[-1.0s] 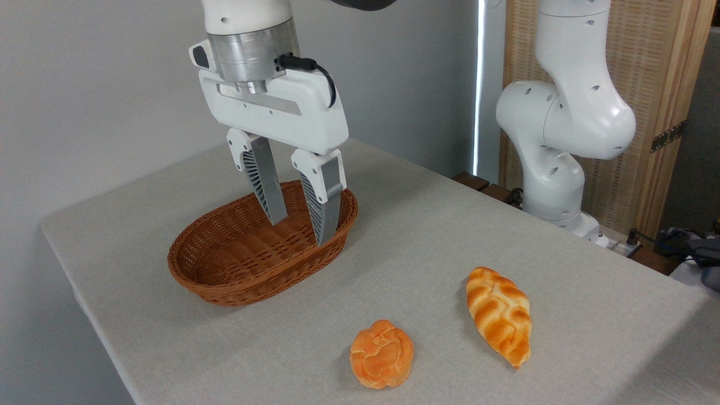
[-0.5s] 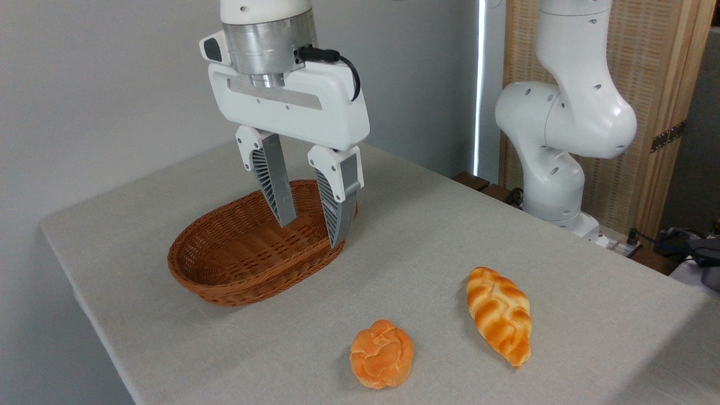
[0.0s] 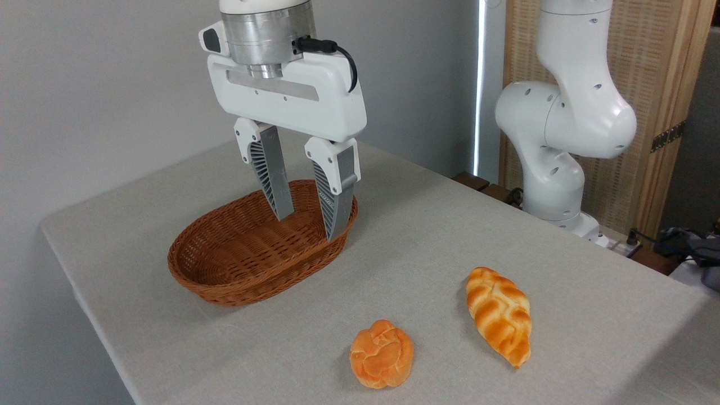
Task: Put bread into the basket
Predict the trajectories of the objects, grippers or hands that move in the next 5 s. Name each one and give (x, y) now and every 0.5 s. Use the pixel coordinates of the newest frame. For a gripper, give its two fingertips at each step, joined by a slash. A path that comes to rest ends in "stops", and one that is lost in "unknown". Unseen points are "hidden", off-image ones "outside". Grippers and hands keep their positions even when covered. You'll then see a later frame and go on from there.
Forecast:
long braided bread loaf: (499, 314) (499, 314) (499, 314) (499, 314) (499, 314) (500, 314) (501, 314) (502, 314) (503, 315) (489, 306) (416, 260)
white gripper with grey fingers: (285, 218)/(334, 239) (285, 215)/(333, 236) (304, 223)/(356, 242) (438, 232)/(504, 244) (451, 270)/(517, 280) (460, 291)/(525, 300) (466, 300)/(529, 309) (470, 300)/(528, 309) (474, 300)/(527, 309) (464, 290)/(512, 300) (400, 241)/(441, 252)

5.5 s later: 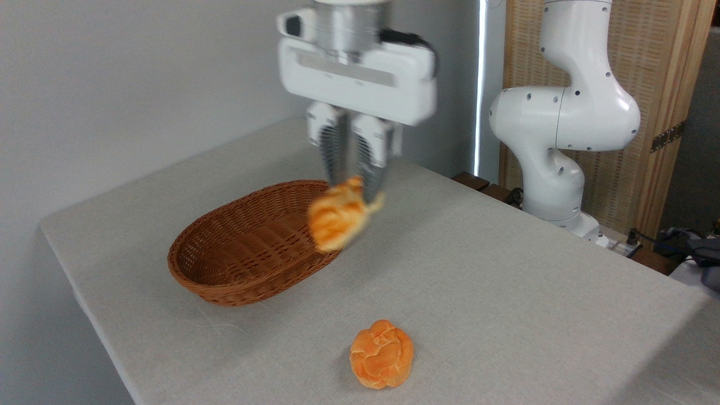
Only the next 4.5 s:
long braided bread loaf: (342, 215) (260, 215) (244, 234) (246, 246) (253, 258) stops
white gripper with grey fingers: (336, 191)/(369, 205) (263, 198)/(280, 212) (249, 216)/(261, 232) (244, 223)/(259, 241) (236, 219)/(258, 243) (245, 208)/(277, 227) (282, 199)/(326, 220) (278, 194)/(320, 218) (273, 189)/(314, 215) (269, 185)/(308, 213)

